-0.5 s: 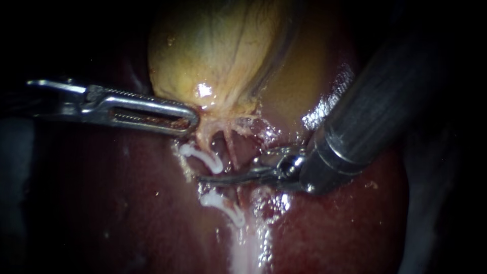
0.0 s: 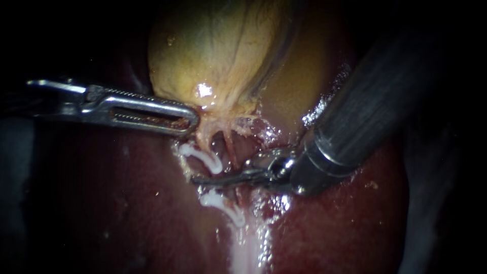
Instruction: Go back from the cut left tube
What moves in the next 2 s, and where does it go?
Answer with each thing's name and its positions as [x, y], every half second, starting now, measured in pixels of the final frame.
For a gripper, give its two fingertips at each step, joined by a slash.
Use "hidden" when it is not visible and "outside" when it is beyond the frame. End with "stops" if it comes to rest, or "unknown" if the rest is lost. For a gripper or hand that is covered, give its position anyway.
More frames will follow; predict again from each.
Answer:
left gripper: [199, 118]/[193, 128] [199, 118]/[193, 128] [201, 118]/[196, 129] [205, 119]/[200, 129] [208, 119]/[203, 130]
right gripper: [192, 179]/[193, 181] [194, 195]/[193, 198] [223, 181]/[223, 196] [258, 160]/[262, 189] [293, 139]/[301, 183]

